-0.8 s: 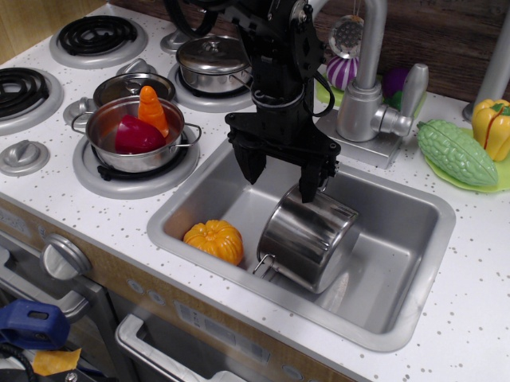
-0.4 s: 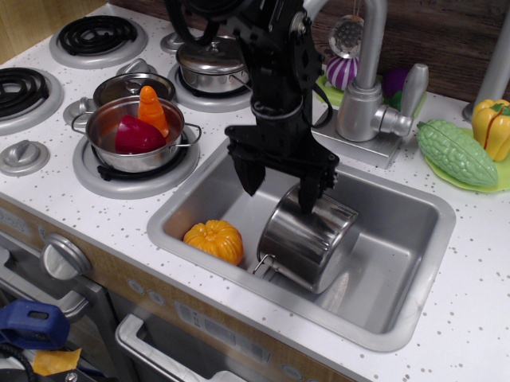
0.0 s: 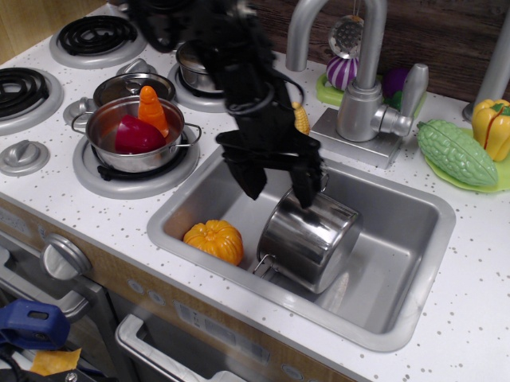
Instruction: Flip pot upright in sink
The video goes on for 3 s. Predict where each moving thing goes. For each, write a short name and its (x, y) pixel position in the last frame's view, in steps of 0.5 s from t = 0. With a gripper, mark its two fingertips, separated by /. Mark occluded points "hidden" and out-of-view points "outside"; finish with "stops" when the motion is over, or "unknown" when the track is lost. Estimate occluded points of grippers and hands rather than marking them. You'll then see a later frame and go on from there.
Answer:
tall steel pot: (309, 239) (309, 239) (310, 238) (322, 240) (328, 241) (291, 240) (304, 249)
black robot gripper: (254, 199)/(306, 208) (267, 201)/(313, 198) (283, 207)/(329, 199) (309, 215)/(347, 209) (328, 220)/(347, 218) (314, 224)/(330, 229) (324, 243)/(357, 249)

